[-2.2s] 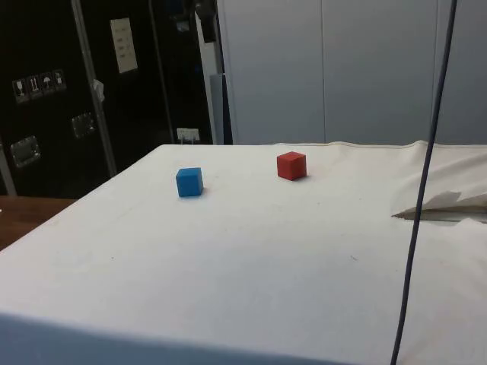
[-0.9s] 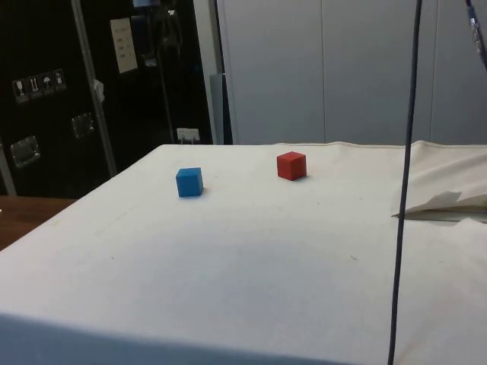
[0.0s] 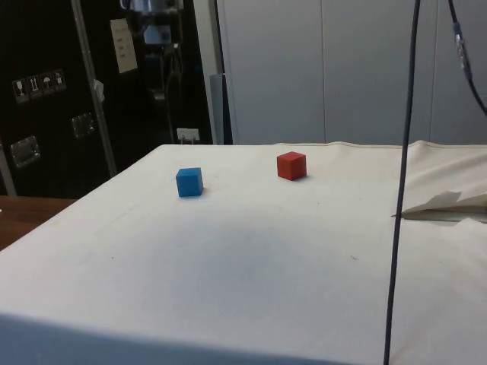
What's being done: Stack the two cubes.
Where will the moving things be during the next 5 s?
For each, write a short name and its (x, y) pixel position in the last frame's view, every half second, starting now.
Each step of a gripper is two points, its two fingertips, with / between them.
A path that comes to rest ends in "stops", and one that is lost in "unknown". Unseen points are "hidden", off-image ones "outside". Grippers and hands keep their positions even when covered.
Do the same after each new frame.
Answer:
blue cube: (189, 182) (189, 182) (189, 182) (189, 182) (189, 182) (189, 182) (189, 182) (189, 180) (189, 177) (186, 163) (183, 149)
black robot gripper: (161, 107)/(176, 99) (164, 121)/(178, 111) (168, 136)/(181, 124) (172, 148)/(183, 135) (177, 161)/(186, 147) (182, 172)/(189, 158) (186, 181)/(192, 166) (187, 182)/(192, 170) (188, 181)/(191, 171) (184, 168)/(188, 158) (181, 152)/(185, 144)

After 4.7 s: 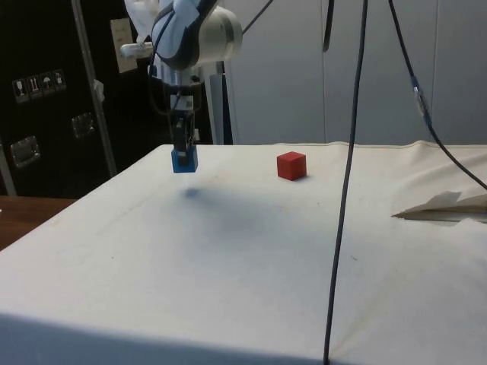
blue cube: (185, 159) (182, 142) (187, 129) (195, 119) (208, 111) (223, 105) (239, 101) (255, 100) (268, 105) (276, 114) (283, 124)
black robot gripper: (183, 163)/(186, 154) (180, 145)/(184, 137) (185, 130)/(188, 123) (194, 121)/(196, 114) (208, 114)/(208, 107) (224, 108)/(223, 101) (240, 103)/(239, 97) (258, 103)/(255, 97) (270, 109)/(266, 102) (280, 117)/(274, 110) (287, 128)/(281, 119)

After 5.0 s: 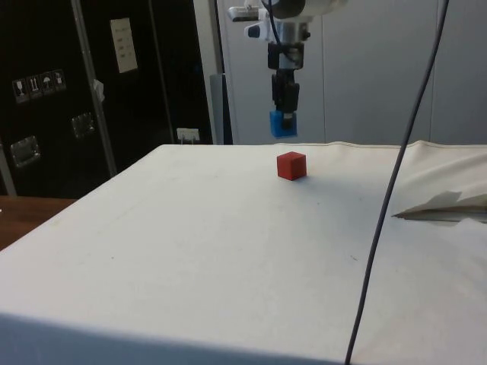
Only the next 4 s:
blue cube: (283, 124) (287, 133) (289, 138) (290, 142) stops
black robot gripper: (287, 128)/(281, 119) (292, 136)/(284, 128) (293, 142)/(286, 133) (294, 146)/(287, 137) (295, 148)/(288, 139) (297, 148)/(285, 136) (292, 132)/(280, 121) (286, 113)/(274, 103) (281, 98)/(269, 90)

